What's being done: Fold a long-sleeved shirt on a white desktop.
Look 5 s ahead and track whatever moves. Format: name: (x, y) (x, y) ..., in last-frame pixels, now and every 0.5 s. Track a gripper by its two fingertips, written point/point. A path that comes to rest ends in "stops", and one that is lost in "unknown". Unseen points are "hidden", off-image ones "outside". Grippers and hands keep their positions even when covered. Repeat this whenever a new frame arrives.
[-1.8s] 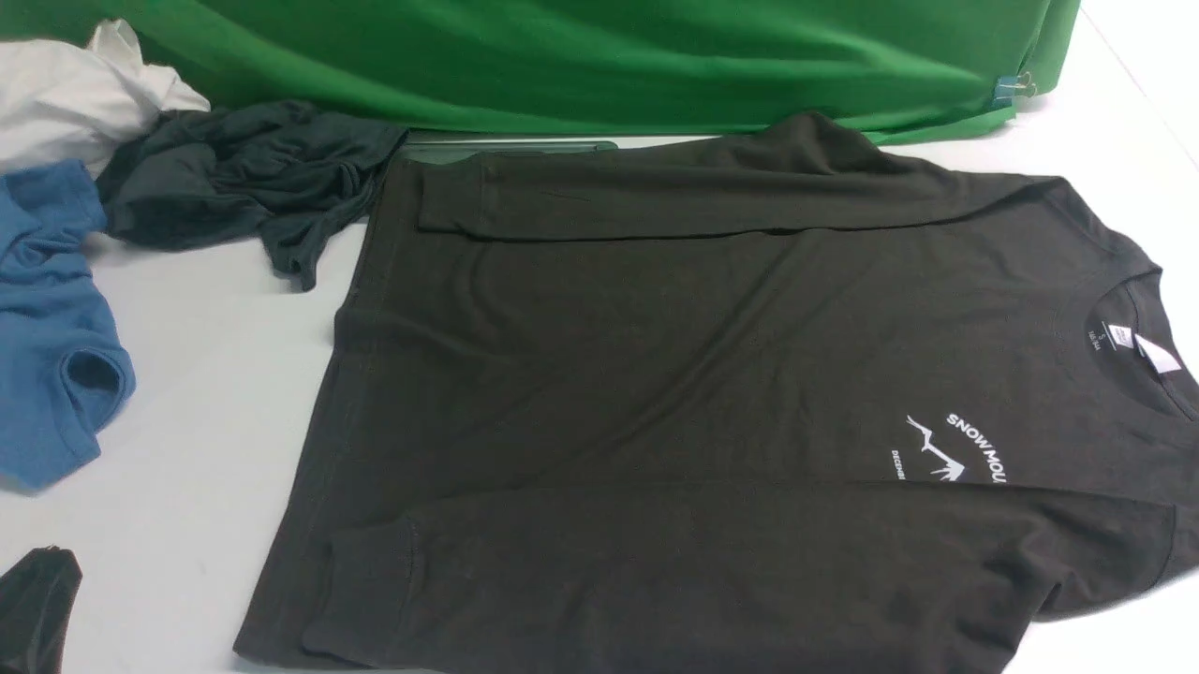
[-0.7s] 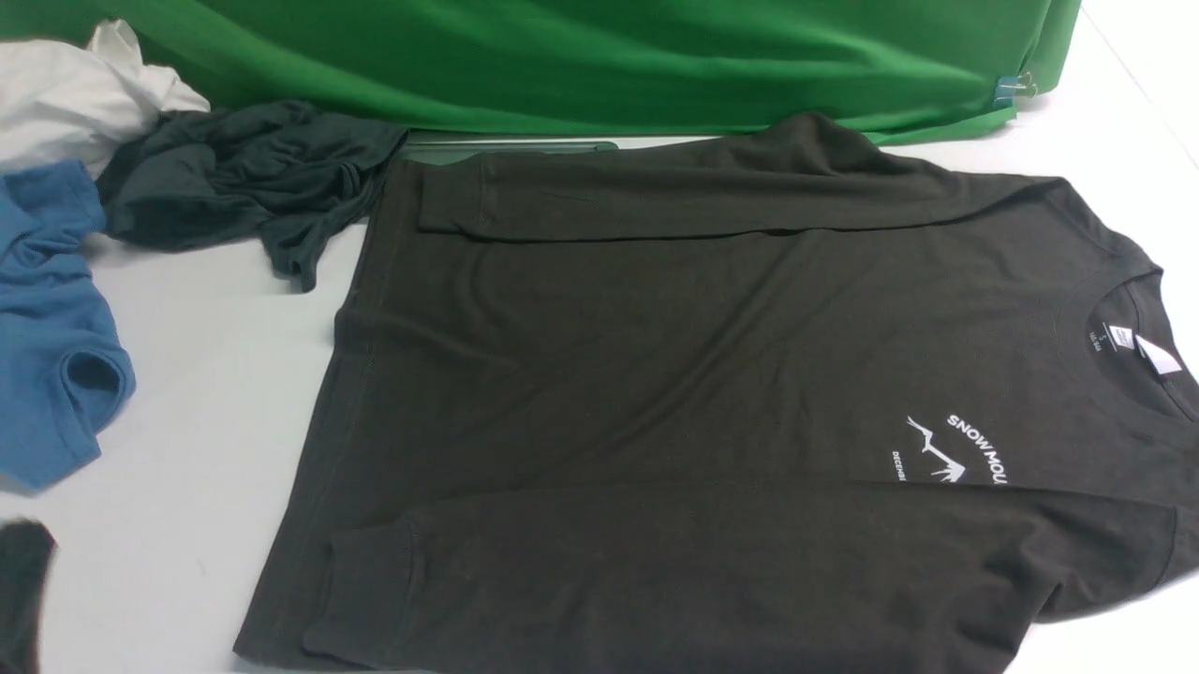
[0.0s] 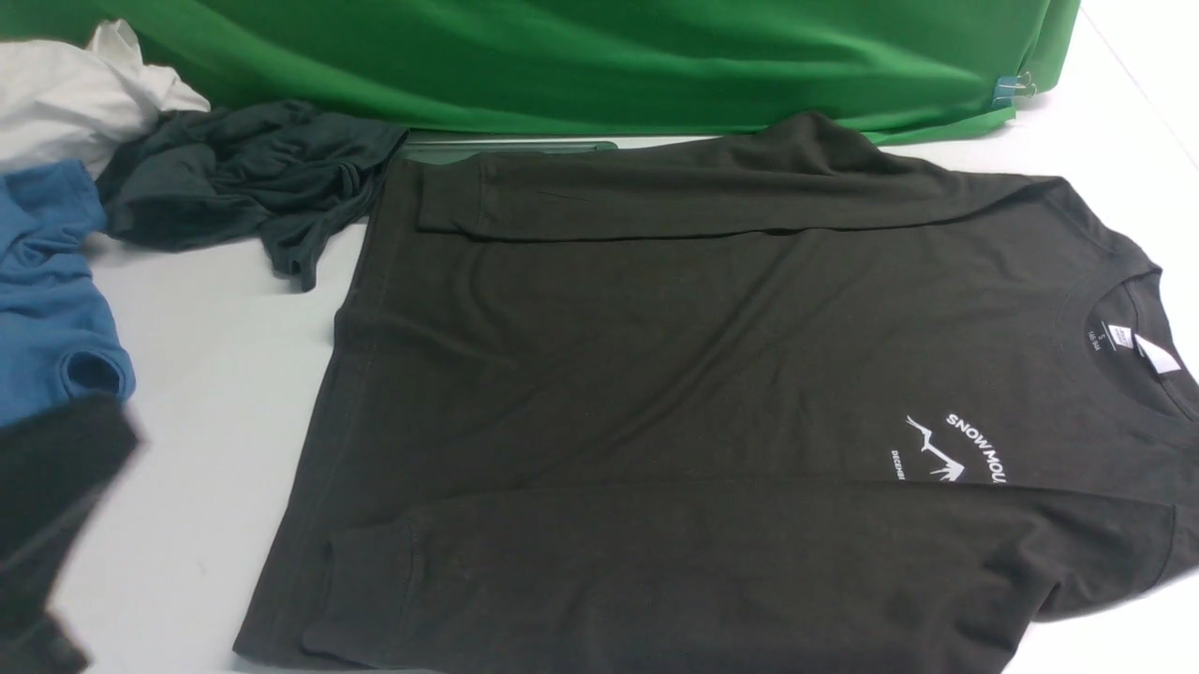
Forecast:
robot's left gripper: (106, 422)/(110, 423) (326, 472)/(328, 473) (384, 545)/(386, 547) (373, 570)/(375, 572) (325, 516)/(365, 548) (341, 519)/(375, 554) (355, 537)/(359, 541) (337, 479)/(341, 483) (333, 457)/(337, 460) (332, 465)/(336, 469) (333, 466)/(337, 470)
robot's right gripper: outside outside outside outside outside outside outside (1147, 486)/(1178, 450) (867, 486)/(896, 424) (797, 490)/(809, 436) (798, 507)/(800, 499)

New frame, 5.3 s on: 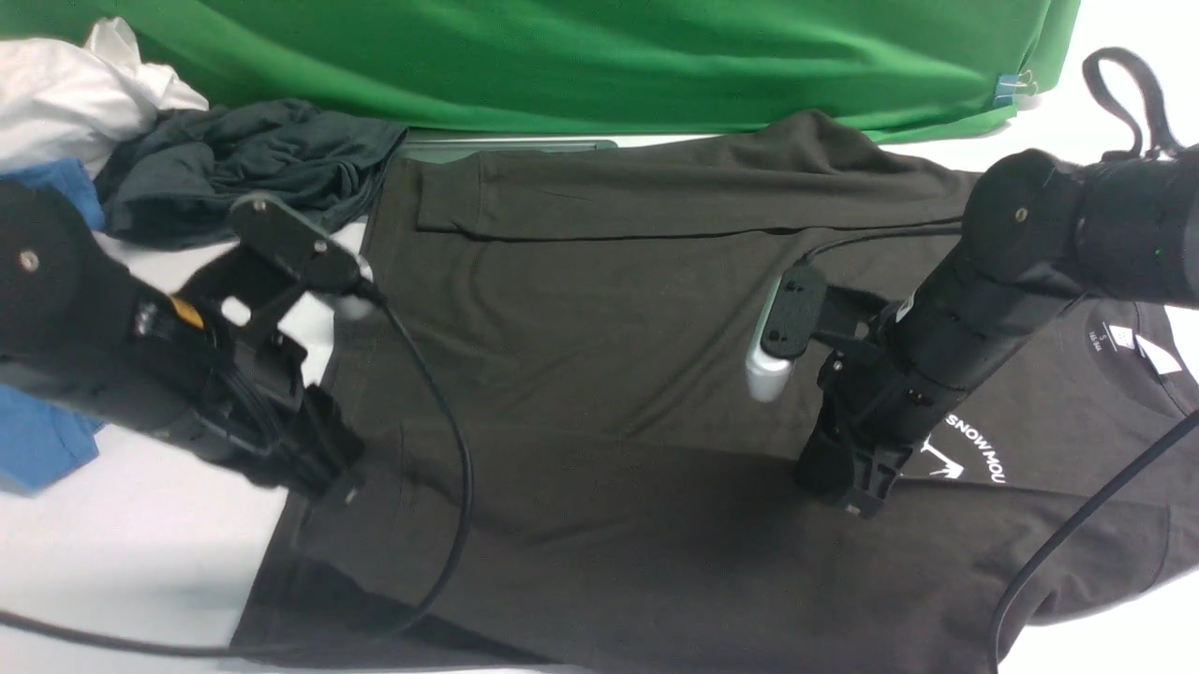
robot's left gripper: (341, 449)/(345, 453) (354, 365)/(359, 368) (353, 352)/(357, 355) (342, 335)/(346, 339) (344, 322)/(348, 326) (362, 306)/(366, 309) (380, 283)/(384, 286) (349, 270)/(390, 301) (419, 221)/(421, 225) (439, 183)/(448, 228) (450, 199)/(453, 232)
robot's right gripper: (807, 483)/(808, 480) (813, 432)/(815, 429) (797, 439)/(813, 407) (759, 460)/(771, 413) (769, 451)/(770, 449) (791, 380)/(792, 378) (795, 357)/(815, 330) (893, 365)/(928, 334) (1082, 339)/(1117, 303) (1150, 283)/(1192, 241) (1151, 276)/(1193, 234)

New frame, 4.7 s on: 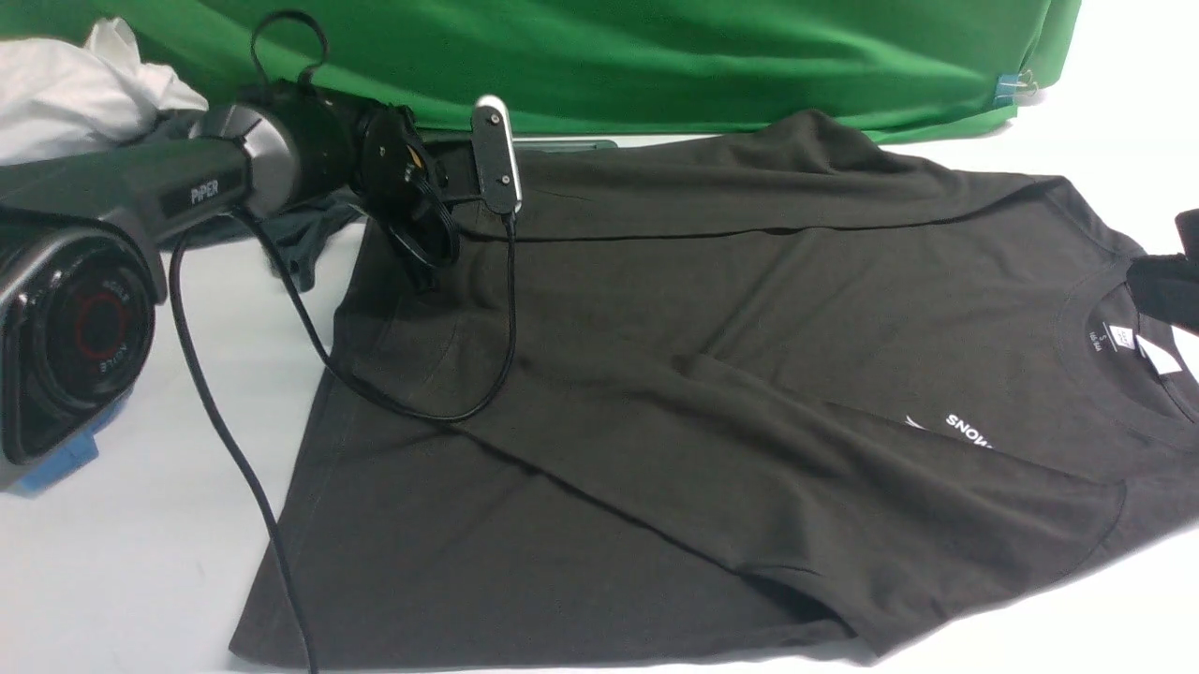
robot's left gripper: (443, 201)/(448, 245) (453, 199)/(455, 216) (444, 199)/(444, 201) (454, 190)/(456, 204) (460, 196)/(462, 229) (467, 188)/(467, 195) (463, 197)/(465, 227) (456, 202)/(457, 204) (457, 192)/(458, 206) (464, 191)/(467, 230) (466, 212)/(466, 216)
robot's right gripper: (1150, 283)/(1192, 241) (1151, 278)/(1192, 237) (1112, 291)/(1149, 258) (968, 343)/(997, 318) (977, 336)/(1006, 310) (977, 338)/(1006, 312) (975, 330)/(1004, 304) stops

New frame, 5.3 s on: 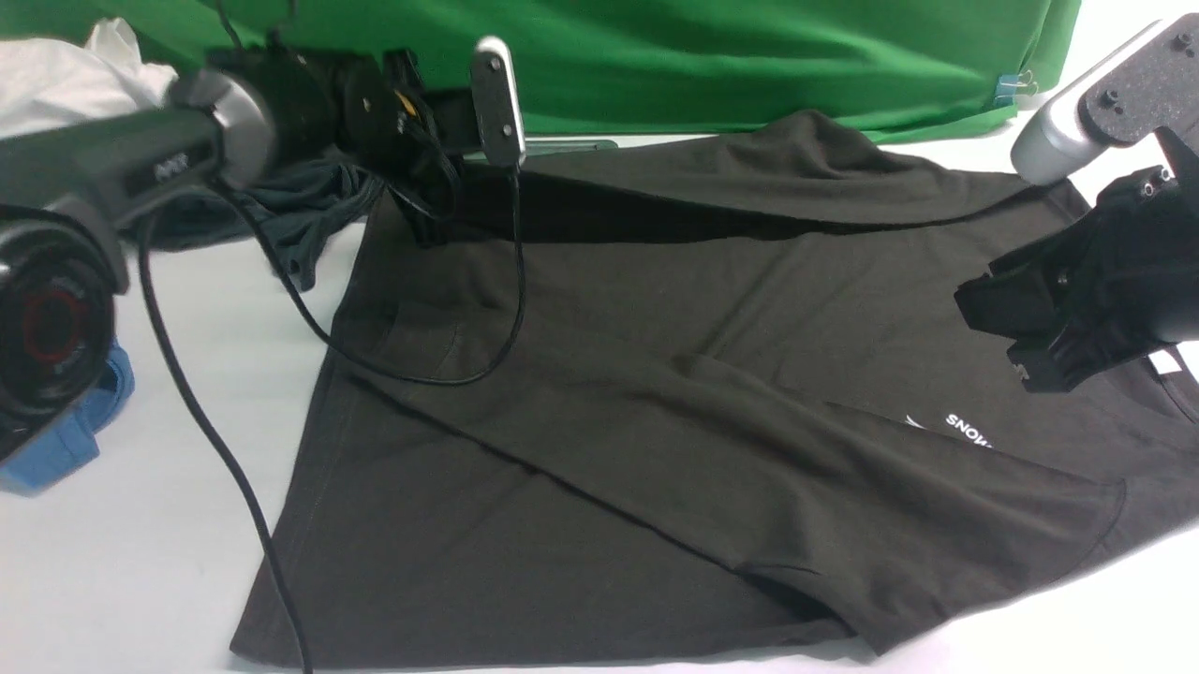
dark grey long-sleeved shirt: (717, 401) (717, 403) (715, 405) (714, 408) (714, 408) (714, 408) (714, 408) (713, 410) (710, 423) (707, 433) (712, 453)
robot's left gripper: (455, 167)/(456, 172) (420, 216)/(421, 220) (416, 276)/(417, 280) (398, 319)/(400, 345) (401, 372)/(413, 425) (288, 631)/outside (280, 615)/(262, 670) (274, 610)/(273, 617) (244, 634)/(244, 642) (239, 631)/(239, 639) (230, 632)/(230, 640)
robot's right gripper: (971, 304)/(999, 281) (970, 301)/(998, 278) (971, 311)/(998, 288) (970, 315)/(997, 292) (1017, 367)/(1044, 342) (1086, 369)/(1116, 342) (1081, 408)/(1109, 380) (1087, 416)/(1117, 385) (1000, 463)/(1022, 426) outside/(1003, 576) (996, 632)/(974, 567)

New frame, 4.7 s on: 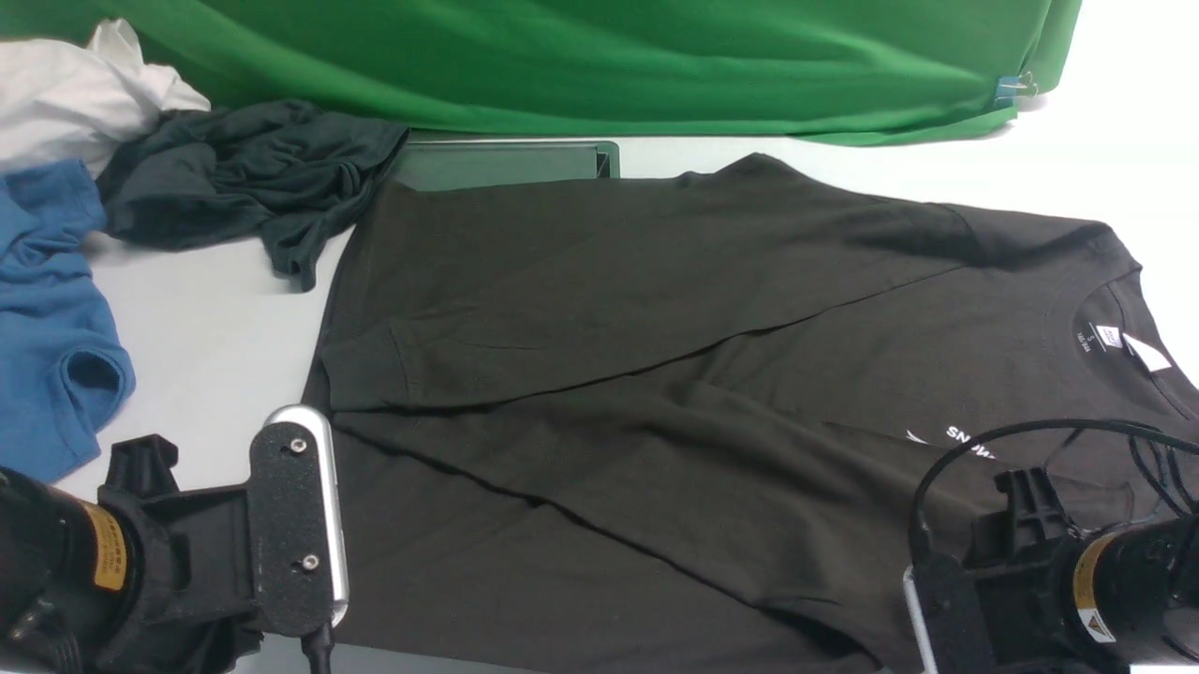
dark grey long-sleeved shirt: (706, 436) (717, 467) (726, 486) (732, 449) (729, 403) (723, 371) (728, 355) (732, 355) stops
robot's left gripper: (234, 628)/(235, 636) (209, 648)/(210, 656) (194, 655)/(197, 663) (255, 509)/(260, 514) (282, 330)/(287, 333) (302, 261)/(306, 264) (340, 244)/(345, 247) (315, 182)/(355, 204) (518, 372)/(520, 373) (518, 392)/(520, 393) (500, 357)/(501, 359)
robot's right gripper: (1009, 664)/(983, 573) (994, 610)/(991, 600) outside (1020, 456)/(1022, 450) (949, 320)/(951, 315) (914, 247)/(917, 243) (897, 250)/(915, 235) (922, 178)/(955, 161) (820, 310)/(822, 309) (796, 190)/(798, 189) (1002, 135)/(1023, 130)

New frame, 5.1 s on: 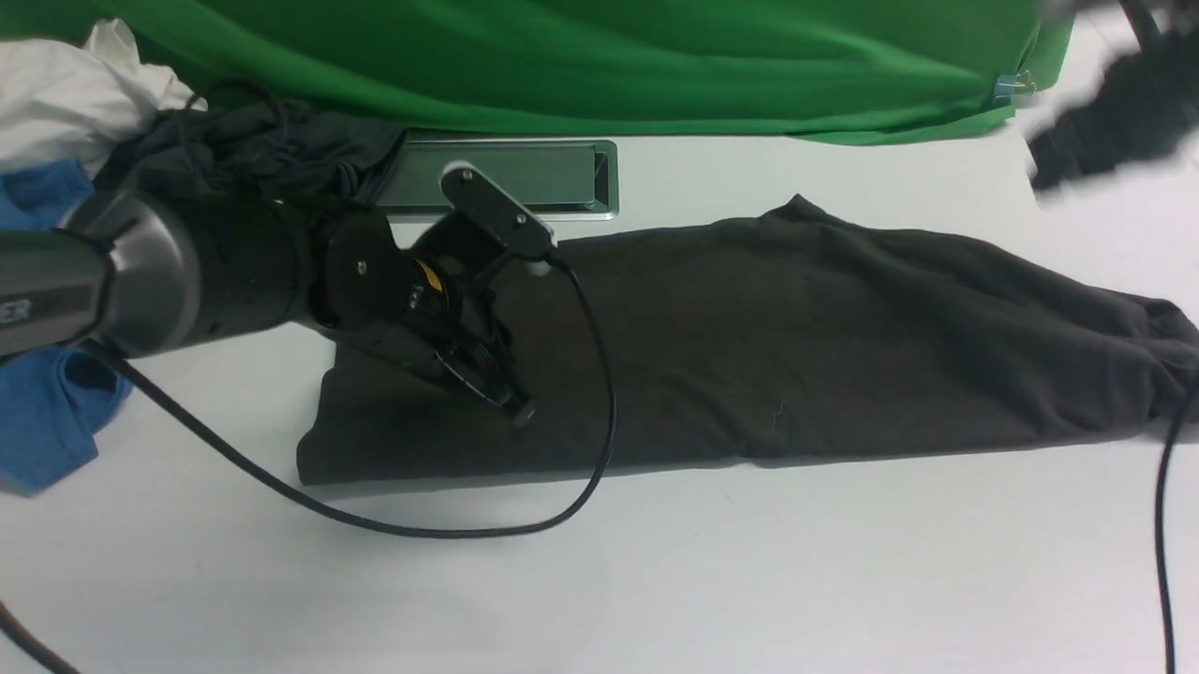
dark grey long-sleeved shirt: (736, 348) (736, 348) (740, 347) (742, 346) (742, 346) (742, 346) (748, 349) (777, 363) (809, 364) (722, 345) (674, 348)
robot's left gripper: (498, 366)/(500, 367) (496, 419)/(497, 421) (496, 418)/(497, 420) (494, 418)/(495, 419) (494, 417)/(495, 419) (495, 415)/(496, 417) (488, 414)/(490, 416) (483, 366)/(485, 368) (400, 217)/(403, 219) (328, 258)/(331, 261) (327, 256)/(330, 259)
robot's right gripper: (1035, 202)/(1068, 196) (1027, 288)/(1084, 266) (1052, 298)/(1057, 295) (1071, 242)/(1078, 238) (1142, 281)/outside (1123, 337)/outside (1142, 349)/(1152, 351) outside outside (870, 66)/(881, 68) (629, 141)/(639, 142)

